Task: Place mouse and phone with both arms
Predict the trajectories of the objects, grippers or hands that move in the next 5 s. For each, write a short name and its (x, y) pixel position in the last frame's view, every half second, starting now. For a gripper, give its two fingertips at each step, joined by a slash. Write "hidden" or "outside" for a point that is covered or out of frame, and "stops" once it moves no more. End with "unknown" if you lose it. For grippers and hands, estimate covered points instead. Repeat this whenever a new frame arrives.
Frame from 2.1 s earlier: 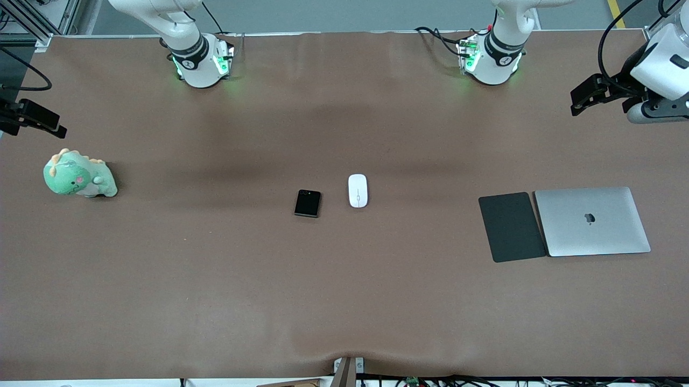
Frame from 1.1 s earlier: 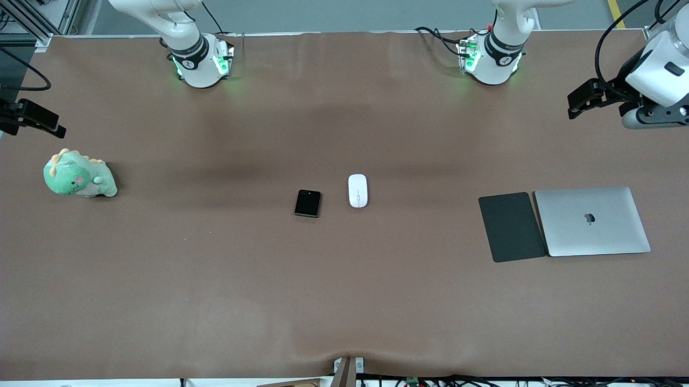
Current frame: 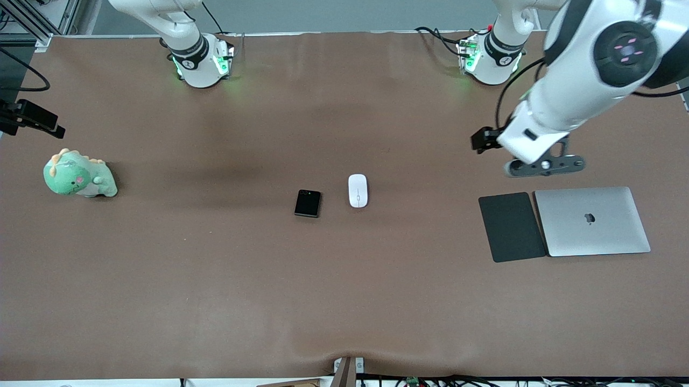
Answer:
robot's left gripper: (478, 150)/(519, 147) (413, 168)/(449, 164) (375, 181)/(408, 178) (348, 191)/(377, 186) (344, 195)/(372, 190) (345, 194)/(371, 190) (347, 192)/(369, 189) (348, 194)/(365, 191) (361, 200)/(380, 197) (398, 208)/(419, 205) (449, 214)/(471, 213)
robot's right gripper: (18, 132)/(62, 134) (21, 133)/(65, 136) (21, 134)/(65, 137) (22, 135)/(66, 138) (24, 137)/(67, 139) (25, 137)/(68, 140) (30, 141)/(72, 143) (30, 141)/(73, 144) (48, 147)/(90, 148) (90, 155)/(131, 152) (109, 161)/(148, 156)

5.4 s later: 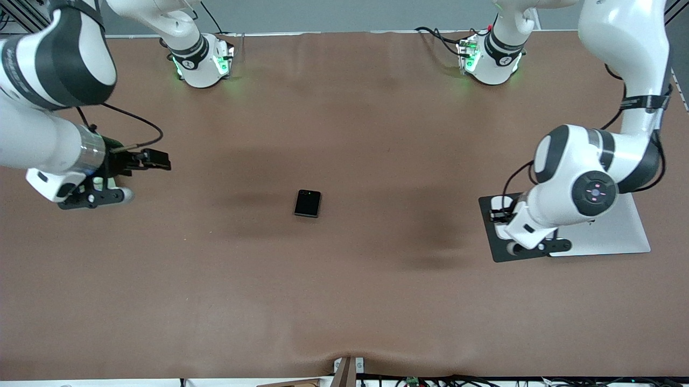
white computer mouse: (503, 216) (519, 224) (523, 230) (520, 233) (518, 233) stops
small black phone: (308, 203) (308, 203) (308, 203) (308, 203) (308, 203) (308, 203) (308, 203) (308, 203) (308, 203) (304, 203) (275, 201)
robot's left gripper: (492, 219)/(513, 217) (509, 226)/(529, 223) (514, 233)/(533, 231) (510, 235)/(529, 233) (508, 235)/(526, 234) (505, 233)/(523, 232) (503, 232)/(521, 231) (500, 233)/(528, 232) (511, 237)/(543, 237) (536, 226)/(573, 225) (564, 189)/(606, 185)
robot's right gripper: (133, 172)/(169, 166) (172, 189)/(206, 182) (209, 199)/(242, 190) (245, 200)/(277, 194) (272, 206)/(301, 204) (288, 205)/(316, 204) (296, 201)/(323, 202) (298, 201)/(325, 202) (296, 202)/(323, 202) (298, 200)/(321, 201) (275, 199)/(299, 201)

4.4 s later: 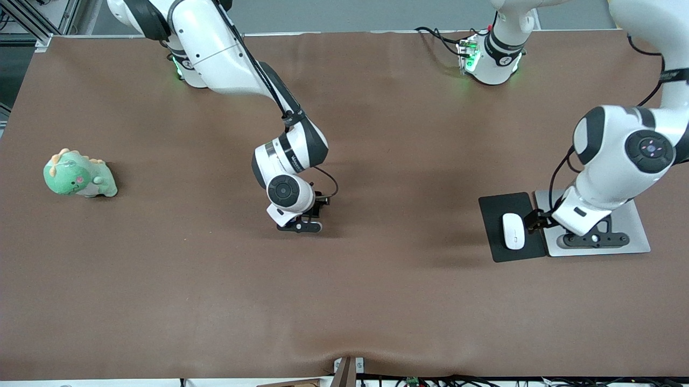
small black phone: (309, 203) (281, 202) (253, 200) (224, 199) (187, 197) (160, 194) (154, 189) (159, 187) stops
robot's left gripper: (531, 231)/(567, 230) (559, 196)/(600, 193) (572, 160)/(617, 156) (563, 136)/(610, 133) (567, 130)/(614, 127) (568, 129)/(614, 126) (571, 128)/(617, 125) (574, 128)/(621, 124) stops
robot's right gripper: (299, 201)/(322, 201) (282, 199)/(305, 201) (239, 196)/(264, 197) (212, 195)/(236, 196) (170, 194)/(194, 194) (142, 191)/(165, 190) (144, 186)/(167, 185) (150, 183)/(173, 182) (143, 194)/(169, 190) (111, 201)/(141, 195) (74, 198)/(109, 190)

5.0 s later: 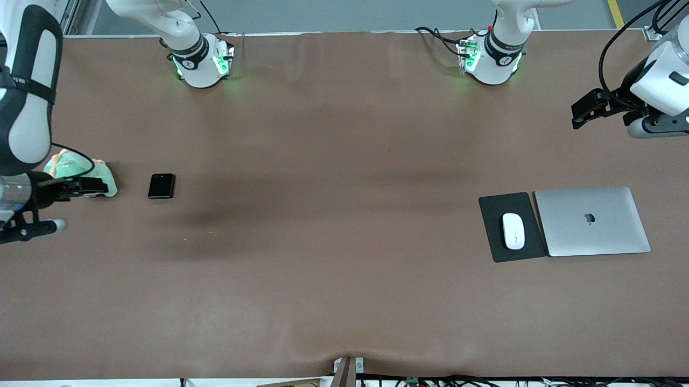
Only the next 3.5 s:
robot's right gripper: (70, 197)/(105, 189) (6, 192)/(54, 184) outside/(39, 159) outside/(34, 147) (24, 130)/(65, 129) (27, 126)/(69, 125) stops

